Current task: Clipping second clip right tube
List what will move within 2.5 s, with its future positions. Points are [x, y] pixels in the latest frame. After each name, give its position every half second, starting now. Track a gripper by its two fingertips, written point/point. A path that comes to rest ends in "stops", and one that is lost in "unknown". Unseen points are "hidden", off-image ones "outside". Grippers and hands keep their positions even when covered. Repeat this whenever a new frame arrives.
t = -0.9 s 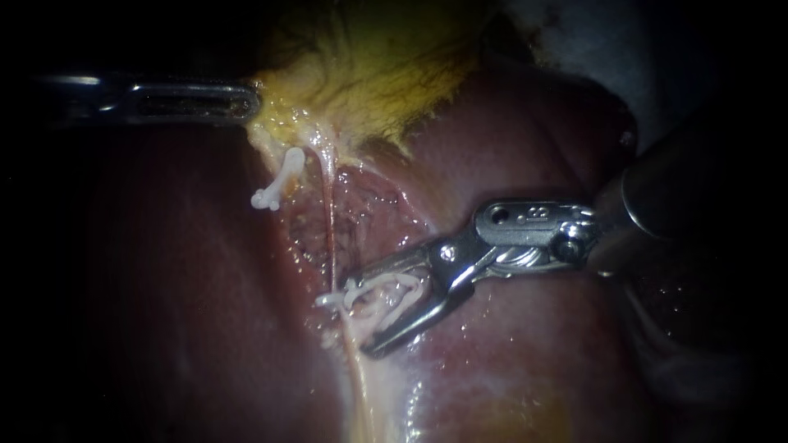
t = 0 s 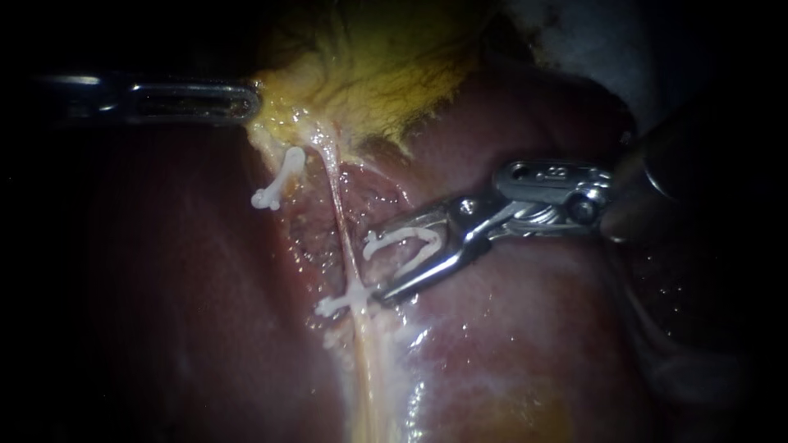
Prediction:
white surgical clip: [404, 253] [378, 261] [355, 283] [341, 287] [330, 280] [327, 274]
right gripper: [367, 239]/[374, 299] [341, 253]/[346, 308] [314, 269]/[319, 326] [295, 272]/[310, 331] [283, 281]/[294, 316] [282, 278]/[291, 304]

